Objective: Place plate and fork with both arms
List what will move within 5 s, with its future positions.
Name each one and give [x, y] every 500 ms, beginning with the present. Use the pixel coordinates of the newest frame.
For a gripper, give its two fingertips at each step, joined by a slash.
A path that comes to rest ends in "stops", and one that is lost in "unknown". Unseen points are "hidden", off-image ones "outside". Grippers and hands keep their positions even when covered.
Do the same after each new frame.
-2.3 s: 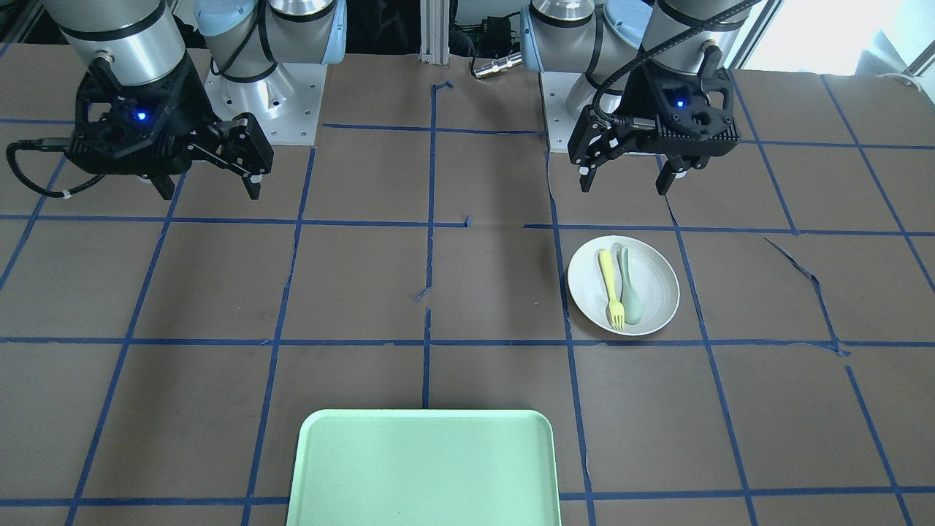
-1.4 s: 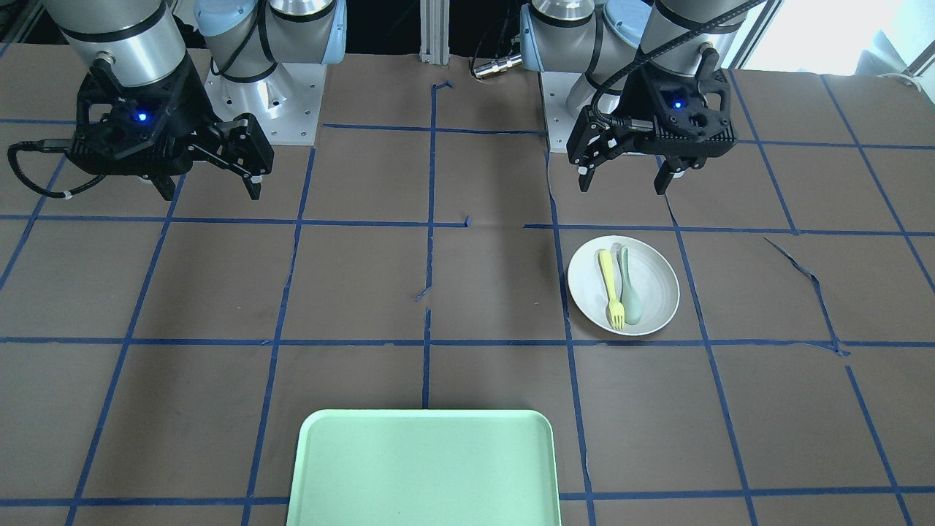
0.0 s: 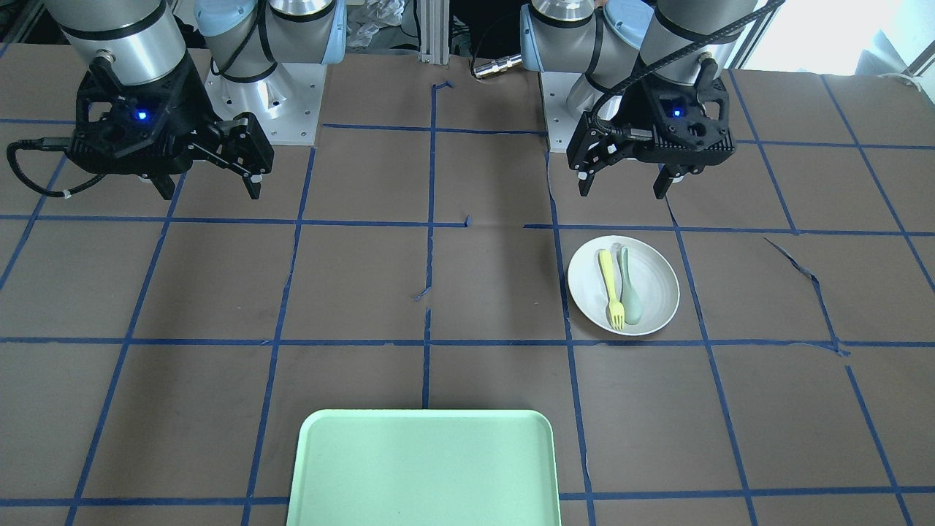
white round plate: [624, 285] [624, 285] [624, 285] [624, 285] [624, 285] [625, 286] [618, 303] [606, 326] [545, 396] [483, 466] [447, 497]
yellow plastic fork: [611, 289] [611, 289] [611, 289] [611, 289] [611, 289] [613, 290] [606, 308] [593, 331] [533, 399] [473, 467] [437, 496]
pale green spoon: [628, 285] [628, 285] [628, 285] [628, 285] [629, 285] [631, 286] [624, 303] [612, 326] [553, 393] [494, 461] [459, 490]
robot's left gripper: [653, 195]/[585, 193] [679, 210]/[614, 213] [720, 246]/[668, 254] [712, 268]/[669, 272] [688, 277]/[657, 279] [673, 283]/[666, 283] [670, 296]/[667, 296] [653, 324]/[651, 324] [610, 403]/[607, 403] [549, 477]/[546, 477] [504, 500]/[502, 500]

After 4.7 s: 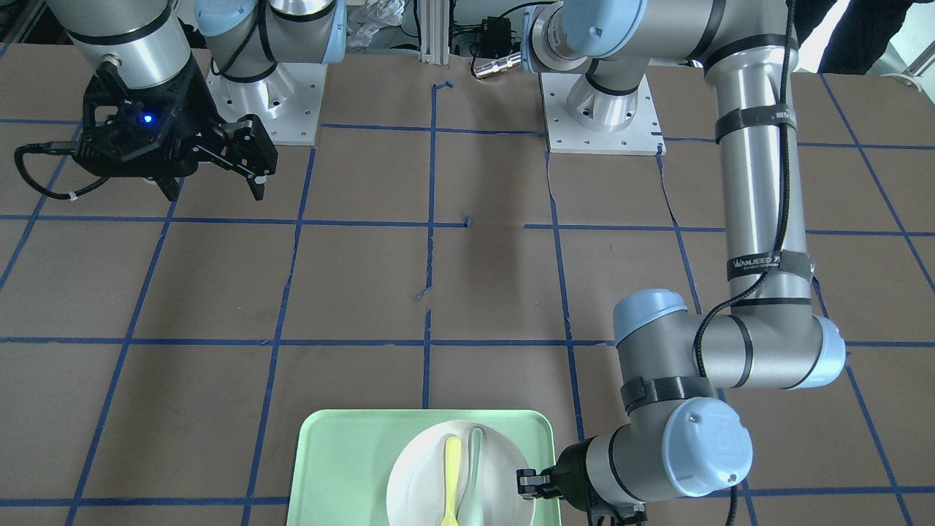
white round plate: [460, 492] [439, 499] [425, 504] stops
yellow plastic fork: [450, 492] [430, 499] [416, 503] stops
pale green spoon: [472, 487] [452, 492] [438, 495] [438, 495] [438, 495] [438, 495] [438, 495] [438, 495] [438, 495] [438, 495] hidden
robot's left gripper: [528, 491]/[525, 491] [497, 501]/[494, 501] [497, 493]/[485, 494] [581, 440]/[529, 448] [633, 336]/[573, 346] [634, 239]/[566, 246] [626, 214]/[556, 217] [635, 214]/[565, 219] stops
robot's right gripper: [258, 195]/[179, 196] [258, 195]/[179, 196] [258, 196]/[179, 196] [258, 196]/[179, 196] [258, 196]/[179, 196] [258, 196]/[178, 196] [258, 196]/[178, 196] [260, 229]/[180, 230] [344, 352]/[269, 359] [435, 469]/[373, 470] [438, 478]/[394, 480]

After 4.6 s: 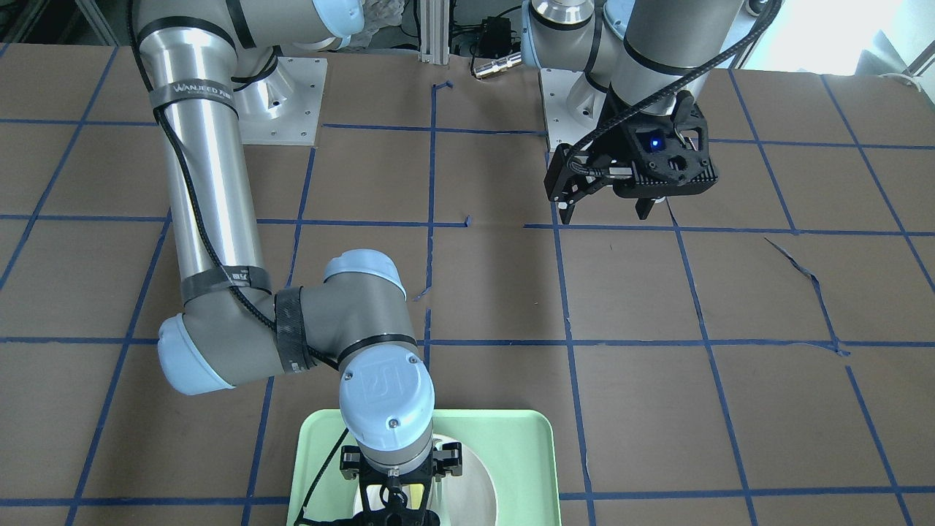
yellow plastic fork: [416, 503] [416, 503] [415, 503] [415, 503] [366, 503] [329, 502] [321, 497] stops
robot's right gripper: [437, 472]/[376, 474] [437, 478]/[396, 480] [431, 472]/[401, 475] [422, 472]/[407, 473] [410, 474]/[393, 476] [340, 478]/[323, 479] [332, 464]/[316, 465] [340, 454]/[294, 458] [314, 353]/[239, 360] [297, 223]/[221, 227] [297, 203]/[221, 205]

